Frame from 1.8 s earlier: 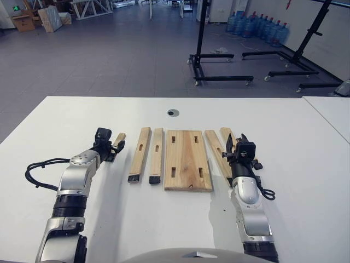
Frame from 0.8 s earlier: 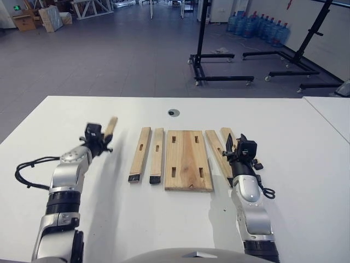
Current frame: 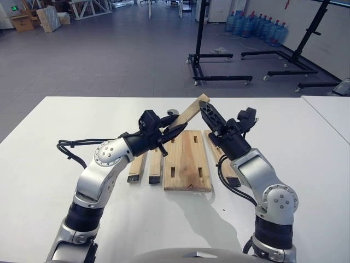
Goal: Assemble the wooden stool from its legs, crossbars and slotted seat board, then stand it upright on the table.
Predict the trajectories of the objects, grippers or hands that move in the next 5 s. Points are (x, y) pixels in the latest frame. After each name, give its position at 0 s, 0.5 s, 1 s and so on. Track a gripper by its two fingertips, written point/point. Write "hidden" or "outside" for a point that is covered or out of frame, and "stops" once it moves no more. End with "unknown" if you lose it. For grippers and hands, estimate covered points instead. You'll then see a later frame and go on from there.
short wooden crossbar: (188, 115) (192, 118) (232, 123) (232, 138) (230, 138) (226, 140) (226, 140) (227, 139) (226, 141) stops
left gripper: (179, 115)/(188, 123) (184, 118)/(191, 127) (150, 74)/(162, 77) (137, 88)/(148, 89) (140, 93)/(152, 94) (142, 94)/(154, 96) (142, 94)/(154, 96) (142, 96)/(154, 98) (142, 101)/(154, 102) (141, 106)/(153, 107) (135, 108)/(147, 109)
right gripper: (200, 101)/(209, 104) (201, 102)/(208, 105) (241, 110)/(247, 113) (237, 124)/(244, 127) (232, 124)/(241, 127) (225, 129)/(235, 131) (224, 123)/(235, 122) (227, 79)/(241, 76) (220, 104)/(230, 102) (225, 135)/(239, 134) (221, 168)/(240, 167)

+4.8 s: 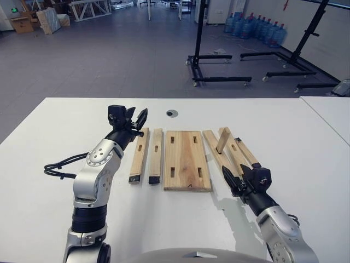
short wooden crossbar: (223, 140) (224, 140) (222, 139) (233, 98) (197, 96) (188, 95) (185, 95) (177, 107) (165, 129) (163, 139) (167, 147)
slotted wooden leg: (221, 157) (221, 157) (220, 155) (224, 110) (185, 108) (174, 108) (170, 108) (161, 120) (148, 140) (141, 141) (143, 140)
slotted wooden leg: (156, 155) (156, 155) (156, 155) (156, 155) (156, 155) (156, 155) (156, 155) (156, 155) (156, 155) (152, 155) (148, 154)
slotted wooden seat board: (186, 159) (186, 159) (186, 159) (186, 159) (186, 159) (186, 159) (186, 159) (186, 159) (186, 159) (183, 161) (179, 158)
left gripper: (135, 107)/(147, 108) (135, 109)/(146, 111) (132, 107)/(143, 108) (135, 85)/(144, 81) (158, 82)/(166, 80) (156, 82)/(164, 80) (149, 82)/(157, 79) (139, 95)/(146, 93) (126, 118)/(134, 115) (123, 121)/(134, 117) (129, 121)/(143, 119)
right gripper: (223, 166)/(241, 164) (218, 171)/(238, 170) (218, 169)/(235, 167) (223, 130)/(238, 127) (190, 132)/(205, 124) (184, 134)/(199, 125) (185, 136)/(201, 126) (192, 143)/(207, 133) (202, 152)/(217, 144) (207, 154)/(223, 147) (206, 151)/(222, 144)

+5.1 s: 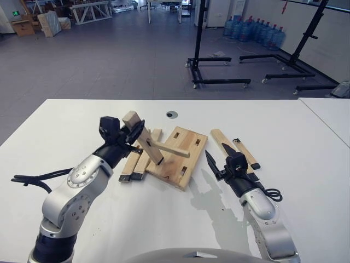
short wooden crossbar: (168, 148) (168, 152) (156, 151) (156, 151) (158, 151) (183, 171) (189, 176) stops
slotted wooden leg: (144, 140) (145, 139) (139, 136) (139, 136) (141, 135) (154, 164) (157, 172) stops
slotted wooden leg: (136, 155) (134, 154) (127, 150) (127, 150) (127, 150) (128, 150) (129, 150) (129, 150) (129, 150) (122, 147) (131, 132)
slotted wooden seat board: (178, 157) (179, 158) (175, 161) (175, 161) (177, 161) (183, 171) (184, 174) stops
left gripper: (130, 122)/(144, 120) (130, 111)/(145, 110) (121, 63)/(136, 64) (141, 86)/(152, 93) (135, 97)/(146, 101) (171, 117)/(180, 125) (163, 126)/(172, 134) (138, 142)/(148, 147) (114, 157)/(124, 161) (108, 154)/(118, 159) (117, 140)/(127, 146)
right gripper: (206, 150)/(222, 143) (204, 149)/(220, 142) (202, 147)/(218, 140) (200, 148)/(215, 141) (199, 148)/(215, 141) (215, 155)/(232, 150) (216, 159)/(232, 154) (219, 157)/(235, 153) (222, 156)/(239, 152) (220, 157)/(237, 153) (217, 147)/(233, 144)

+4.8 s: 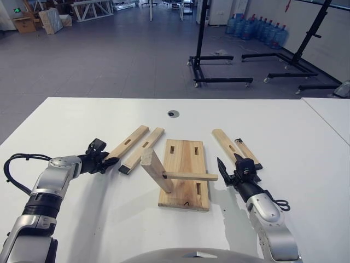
short wooden crossbar: (190, 176) (190, 176) (190, 176) (190, 176) (190, 176) (190, 176) (190, 176) (192, 172) (197, 160) (201, 151) (201, 150)
slotted wooden leg: (157, 172) (157, 172) (157, 172) (157, 172) (157, 172) (157, 172) (157, 172) (161, 169) (170, 161) (177, 156) (178, 156)
slotted wooden leg: (124, 146) (142, 111) (171, 107) (193, 120) (200, 122) (220, 125) (240, 132) (238, 133) (238, 130) (236, 132) (228, 138)
slotted wooden seat board: (184, 174) (184, 174) (184, 174) (184, 174) (184, 174) (184, 174) (184, 174) (185, 171) (185, 163) (185, 157) (185, 156)
left gripper: (109, 153)/(119, 158) (127, 121)/(138, 127) (153, 118)/(163, 126) (172, 128)/(181, 139) (167, 122)/(177, 134) (148, 114)/(157, 127) (142, 132)/(145, 149) (161, 146)/(163, 166) (173, 140)/(179, 156) (183, 134)/(192, 148) (183, 135)/(193, 147)
right gripper: (217, 157)/(234, 153) (218, 132)/(232, 131) (220, 108)/(226, 114) (219, 98)/(221, 107) (218, 102)/(224, 107) (235, 107)/(241, 112) (253, 114)/(260, 118) (249, 115)/(257, 119) (244, 112)/(256, 115) (237, 114)/(252, 116) (224, 123)/(240, 124)

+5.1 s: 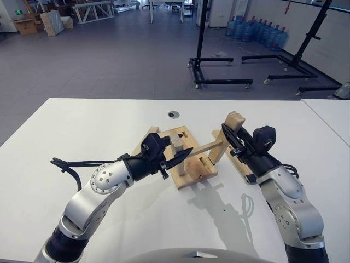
short wooden crossbar: (201, 150) (202, 149) (197, 145) (195, 146) (195, 146) (195, 144) (195, 145) (192, 145) (187, 144) (184, 143) (182, 139)
slotted wooden leg: (178, 156) (178, 156) (175, 156) (174, 156) (174, 157) (174, 157) (174, 157) (173, 156) (166, 151) (163, 148) (162, 145)
slotted wooden leg: (226, 138) (227, 138) (221, 130) (218, 132) (217, 133) (217, 130) (217, 131) (212, 132) (209, 132) (208, 133) (202, 129)
slotted wooden leg: (139, 149) (139, 149) (137, 149) (136, 148) (135, 148) (135, 148) (135, 148) (133, 148) stops
slotted wooden seat board: (185, 156) (184, 156) (180, 155) (178, 155) (177, 156) (176, 155) (176, 155) (174, 154) (171, 152) (172, 150) (170, 147)
left gripper: (183, 135)/(193, 147) (183, 135)/(193, 147) (181, 139)/(191, 152) (181, 142)/(190, 154) (181, 143)/(190, 155) (181, 143)/(190, 155) (181, 143)/(190, 155) (179, 142)/(188, 154) (173, 139)/(181, 150) (169, 135)/(178, 147) (167, 124)/(176, 135)
right gripper: (222, 124)/(237, 125) (224, 122)/(240, 123) (217, 115)/(234, 115) (216, 117)/(232, 117) (216, 119)/(232, 117) (217, 115)/(233, 113) (217, 118)/(233, 115) (211, 119)/(227, 116) (208, 120)/(223, 119) (207, 121)/(222, 120) (205, 108)/(219, 106)

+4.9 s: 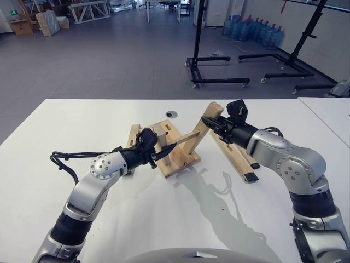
short wooden crossbar: (182, 139) (181, 137) (179, 135) (178, 134) (177, 135) (177, 135) (181, 137) (207, 136) (217, 132) (215, 134) (216, 145)
slotted wooden leg: (162, 146) (160, 141) (157, 137) (155, 135) (154, 134) (153, 133) (158, 136) (191, 142) (208, 142) (206, 142) (217, 159)
slotted wooden leg: (202, 129) (202, 128) (201, 126) (201, 127) (201, 129) (201, 130) (206, 131) (226, 124) (230, 118) (232, 119) (223, 126)
slotted wooden seat board: (170, 147) (170, 145) (171, 142) (172, 141) (174, 141) (174, 141) (178, 143) (189, 145) (192, 146) (191, 146) (184, 160)
left gripper: (168, 133)/(177, 143) (160, 92)/(176, 104) (152, 50)/(175, 65) (142, 48)/(167, 61) (131, 70)/(153, 80) (116, 124)/(135, 125) (133, 127)/(150, 136) (171, 124)/(185, 141) (154, 97)/(172, 111) (154, 106)/(171, 118) (153, 108)/(171, 119)
right gripper: (201, 117)/(215, 115) (218, 71)/(232, 70) (234, 25)/(249, 25) (235, 33)/(248, 35) (226, 77)/(236, 80) (238, 122)/(247, 125) (248, 125)/(261, 129) (275, 102)/(289, 106) (226, 95)/(238, 87) (206, 135)/(218, 129) (224, 155)/(234, 143)

